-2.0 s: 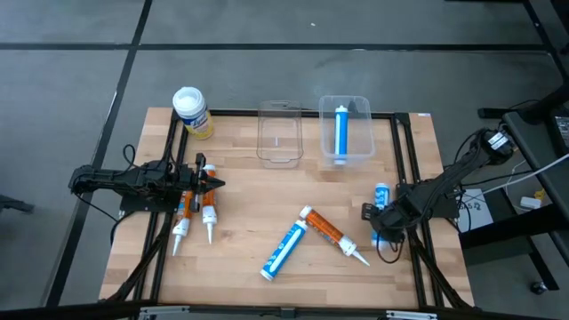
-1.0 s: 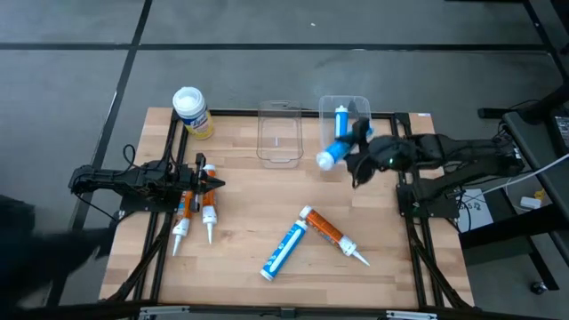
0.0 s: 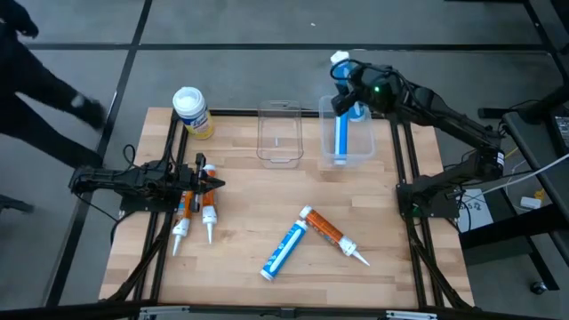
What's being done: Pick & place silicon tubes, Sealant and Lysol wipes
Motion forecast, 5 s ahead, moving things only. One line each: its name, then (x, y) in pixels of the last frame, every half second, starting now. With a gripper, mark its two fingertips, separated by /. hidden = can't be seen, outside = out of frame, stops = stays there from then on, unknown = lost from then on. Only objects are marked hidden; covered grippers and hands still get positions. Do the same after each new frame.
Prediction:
blue silicone tube: (349, 86) (358, 95) (355, 108) (354, 116) (356, 120) (358, 122) (357, 125) (354, 131) (351, 135) stops
robot's right gripper: (337, 84)/(349, 76) (346, 92)/(359, 90) (348, 101)/(360, 100) (346, 112)/(358, 112) (351, 114)/(363, 114) (350, 118)/(362, 118) (348, 118)/(366, 118) (347, 118)/(365, 117) (329, 117)/(347, 114) (308, 127)/(323, 116) (293, 151)/(303, 134)

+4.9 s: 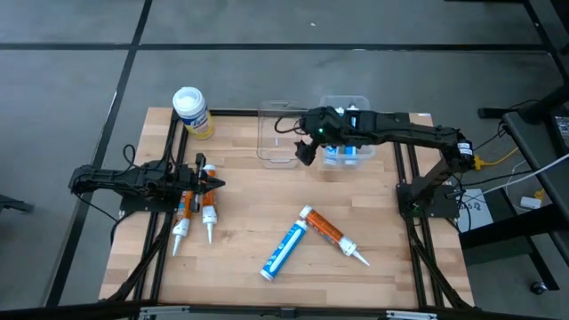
blue silicone tube: (284, 250) (284, 250) (284, 250) (284, 250) (284, 250) (284, 249) (284, 249) (279, 242) (269, 209) (270, 171) (286, 128)
robot's right gripper: (295, 145)/(306, 128) (292, 183)/(296, 161) (294, 224)/(288, 203) (298, 231)/(286, 214) (304, 236)/(289, 222) (304, 237)/(290, 225) (303, 235)/(293, 227) (299, 234)/(290, 225) (281, 210)/(275, 198) (302, 170)/(298, 156) (315, 136)/(316, 122)

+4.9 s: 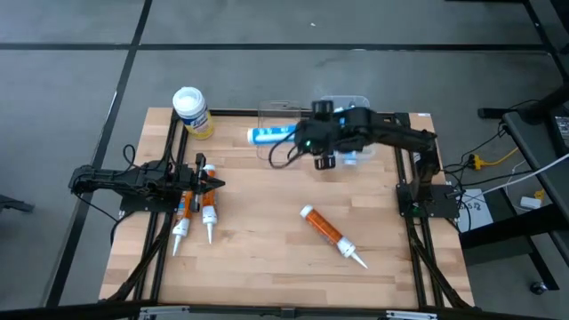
blue silicone tube: (284, 134) (302, 102) (319, 109) (336, 116) (345, 122) (345, 127) (346, 131) stops
robot's right gripper: (313, 141)/(313, 126) (326, 113)/(334, 100) (340, 113)/(350, 103) (348, 129)/(360, 126) (344, 141)/(355, 140) (342, 144)/(355, 143) (337, 146)/(351, 145) (324, 147)/(338, 145) (313, 146)/(325, 138) (302, 155)/(312, 143) (300, 162)/(308, 148)

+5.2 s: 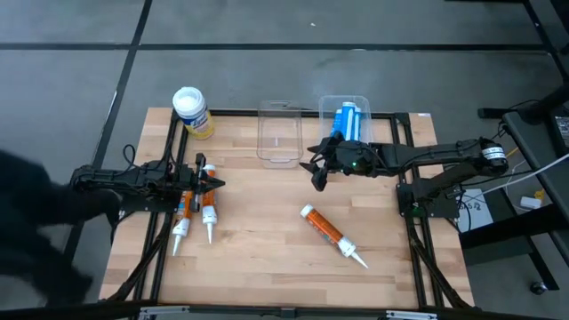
robot's right gripper: (300, 163)/(307, 150) (299, 177)/(303, 163) (295, 191)/(295, 176) (298, 208)/(296, 192) (298, 209)/(296, 192) (300, 212)/(297, 195) (308, 219)/(306, 202) (321, 213)/(319, 196) (339, 172)/(342, 154) (355, 168)/(356, 151) (351, 176)/(350, 168)

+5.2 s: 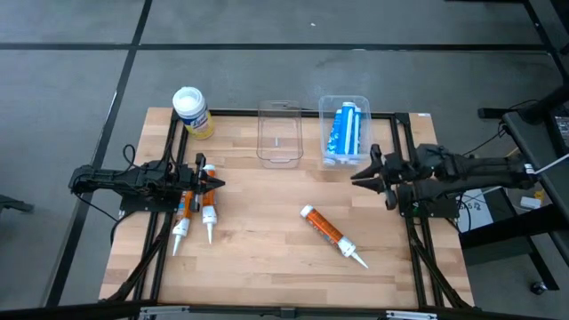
robot's right gripper: (352, 182)/(351, 178) (358, 194)/(358, 194) (364, 197)/(364, 197) (368, 199)/(368, 199) (368, 191)/(368, 191) (364, 188)/(364, 188) (365, 199)/(364, 199) (362, 204)/(362, 204) (359, 197)/(359, 195) (358, 190)/(357, 188) (357, 188)/(357, 187)

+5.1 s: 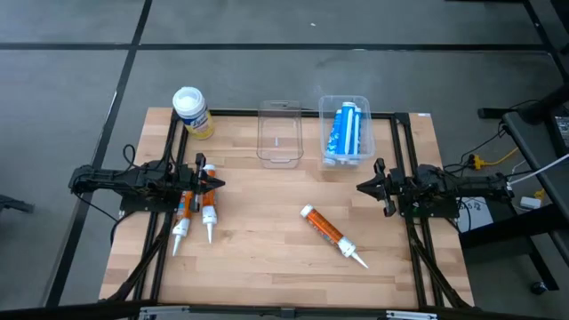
robot's left gripper: (225, 184)/(225, 184) (225, 184)/(225, 184) (225, 184)/(225, 184) (223, 179)/(223, 180) (210, 168)/(209, 170) (224, 153)/(219, 166) (249, 162)/(244, 180) (243, 170)/(239, 188) (231, 172)/(237, 182) (210, 176)/(224, 180) (204, 188)/(219, 190)

